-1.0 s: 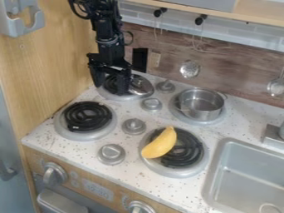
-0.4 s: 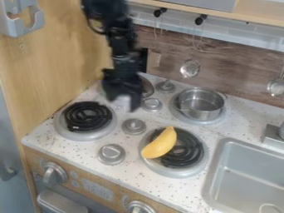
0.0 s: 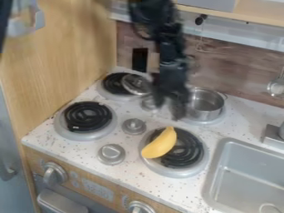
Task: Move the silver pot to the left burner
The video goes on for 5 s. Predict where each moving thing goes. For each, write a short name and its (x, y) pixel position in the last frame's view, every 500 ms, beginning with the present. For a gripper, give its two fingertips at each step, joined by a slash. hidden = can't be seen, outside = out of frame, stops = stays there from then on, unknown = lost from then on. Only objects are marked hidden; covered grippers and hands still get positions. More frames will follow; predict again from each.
silver pot: (201, 104) (201, 104) (201, 104) (201, 104) (202, 105) (196, 108) (172, 105) (126, 103) (90, 106) (89, 109) (89, 110)
black robot gripper: (158, 108)/(177, 120) (181, 106)/(199, 122) (196, 107)/(213, 125) (199, 113)/(215, 129) (206, 119)/(212, 128) (203, 120)/(207, 127) (180, 116)/(184, 122) (137, 114)/(140, 118) (105, 115)/(109, 120) (104, 117)/(108, 123) (104, 118)/(109, 124)

